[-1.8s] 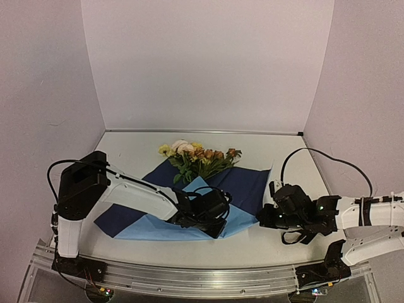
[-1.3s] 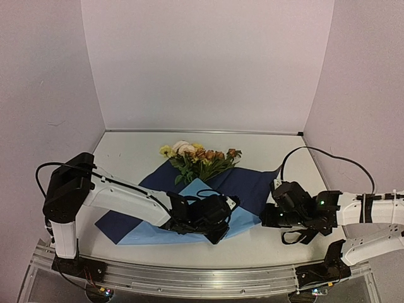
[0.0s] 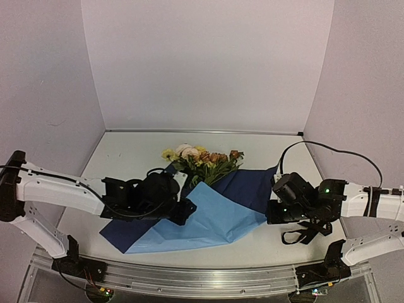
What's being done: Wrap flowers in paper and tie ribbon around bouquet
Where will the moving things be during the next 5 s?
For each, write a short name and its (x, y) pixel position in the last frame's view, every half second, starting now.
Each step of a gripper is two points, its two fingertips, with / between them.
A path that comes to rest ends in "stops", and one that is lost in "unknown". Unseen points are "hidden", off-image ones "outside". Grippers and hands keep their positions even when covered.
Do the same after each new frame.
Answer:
blue wrapping paper: (188, 210) (183, 211) (178, 211) (177, 211) (176, 211) (175, 211) (175, 211) (175, 211) (175, 211) (173, 209) (172, 208)
left gripper: (196, 206)/(193, 212) (188, 223)/(183, 229) (180, 239)/(174, 245) (178, 230)/(175, 235) (173, 195)/(170, 199) (177, 181)/(174, 185) (181, 180)/(176, 184) (177, 185)/(175, 188) (173, 189)/(171, 192) (171, 189)/(169, 192) (157, 187)/(154, 190)
right gripper: (265, 215)/(268, 222) (246, 213)/(249, 219) (228, 212)/(230, 216) (207, 214)/(209, 218) (195, 222)/(197, 225) (191, 223)/(193, 226) (189, 226)/(192, 229) (189, 230)/(198, 233) (204, 232)/(211, 235) (207, 234)/(211, 237) (204, 232)/(208, 235)

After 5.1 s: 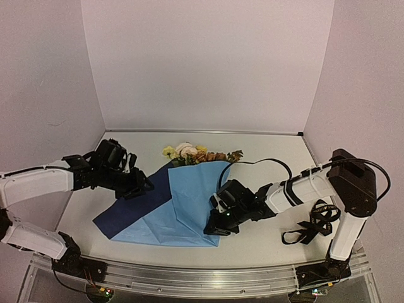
blue wrapping paper: (172, 208) (172, 207) (172, 207) (172, 204) (173, 202) (173, 200) (173, 197) (173, 194) (174, 194) (175, 194) (181, 192)
left gripper: (154, 186)/(151, 190) (155, 213)/(151, 217) (156, 236)/(151, 240) (152, 232)/(148, 236) (146, 228)/(143, 233) (140, 225)/(137, 230) (135, 221)/(131, 227) (132, 216)/(129, 222) (130, 222)/(127, 227) (131, 223)/(128, 228) (141, 213)/(139, 217)
right gripper: (203, 232)/(207, 235) (194, 234)/(198, 237) (186, 236)/(189, 238) (185, 234)/(189, 236) (185, 232)/(188, 234) (184, 230)/(187, 232) (183, 228)/(186, 230) (182, 226)/(186, 229) (178, 227)/(181, 230) (173, 228)/(176, 231) (171, 230)/(175, 233)

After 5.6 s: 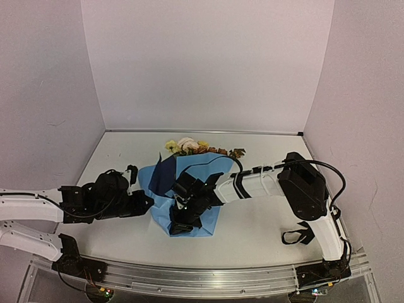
blue wrapping paper: (187, 190) (183, 190) (180, 191) (180, 191) (179, 192) (179, 193) (178, 194) (178, 193) (178, 193) (183, 191) (189, 189)
left gripper: (154, 201)/(153, 205) (150, 203)/(148, 209) (146, 206)/(144, 213) (147, 211)/(146, 217) (149, 215)/(147, 221) (152, 218)/(150, 225) (153, 222)/(150, 229) (144, 219)/(142, 226) (136, 218)/(134, 225) (147, 209)/(145, 216) (165, 200)/(164, 205)

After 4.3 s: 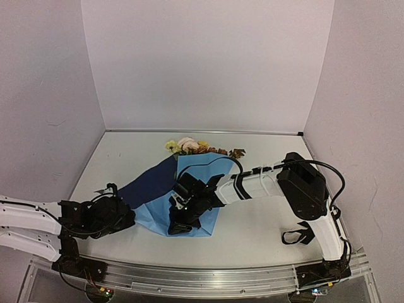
blue wrapping paper: (179, 192) (187, 189) (189, 189) (189, 189) (191, 190) (193, 191) (195, 191) stops
left gripper: (136, 215)/(134, 223) (159, 203)/(158, 208) (165, 200)/(164, 205) (168, 201)/(167, 205) (180, 200)/(179, 205) (194, 200)/(192, 205) (205, 204)/(203, 209) (210, 206)/(209, 212) (212, 207)/(210, 212) (208, 209)/(206, 214) (200, 212)/(199, 216)
right gripper: (168, 232)/(171, 235) (168, 232)/(171, 235) (173, 235)/(176, 237) (196, 231)/(201, 232) (208, 225)/(214, 226) (216, 218)/(222, 220) (221, 213)/(229, 216) (218, 189)/(231, 194) (221, 182)/(229, 186) (224, 187)/(228, 189) (224, 190)/(228, 192)

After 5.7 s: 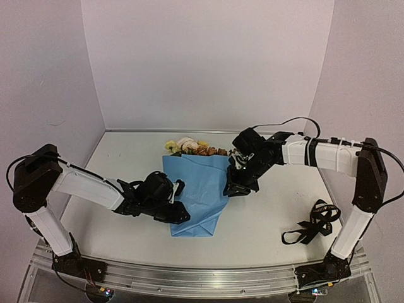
left gripper: (190, 216)/(189, 220) (188, 217)/(186, 221) (185, 218)/(184, 221) (183, 219)/(181, 222) (178, 214)/(176, 218) (175, 207)/(172, 211) (173, 192)/(170, 197) (171, 178)/(168, 182) (169, 165)/(165, 170) (164, 163)/(160, 168) (174, 199)/(170, 203)
right gripper: (223, 194)/(229, 196) (219, 205)/(223, 207) (214, 215)/(217, 217) (209, 225)/(212, 227) stops

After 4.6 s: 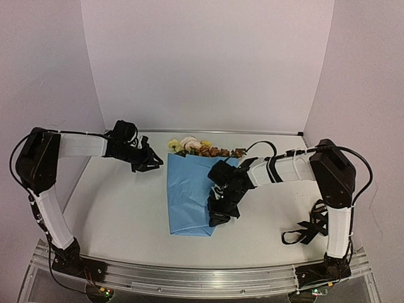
left gripper: (163, 163)/(160, 167) (175, 204)/(172, 208) (179, 226)/(177, 230) (181, 228)/(178, 232) (180, 226)/(177, 230) (176, 212)/(171, 216) (171, 198)/(165, 202) (174, 199)/(167, 204) (175, 198)/(168, 203) (175, 195)/(167, 200) (174, 191)/(165, 196)
right gripper: (209, 225)/(212, 227) (208, 222)/(211, 224) (209, 226)/(212, 228) (208, 228)/(211, 230) (210, 234)/(213, 236) (211, 220)/(218, 225) (213, 207)/(223, 213) (223, 211)/(235, 216) (241, 211)/(254, 215) (270, 215)/(283, 219) (300, 219)/(312, 223)

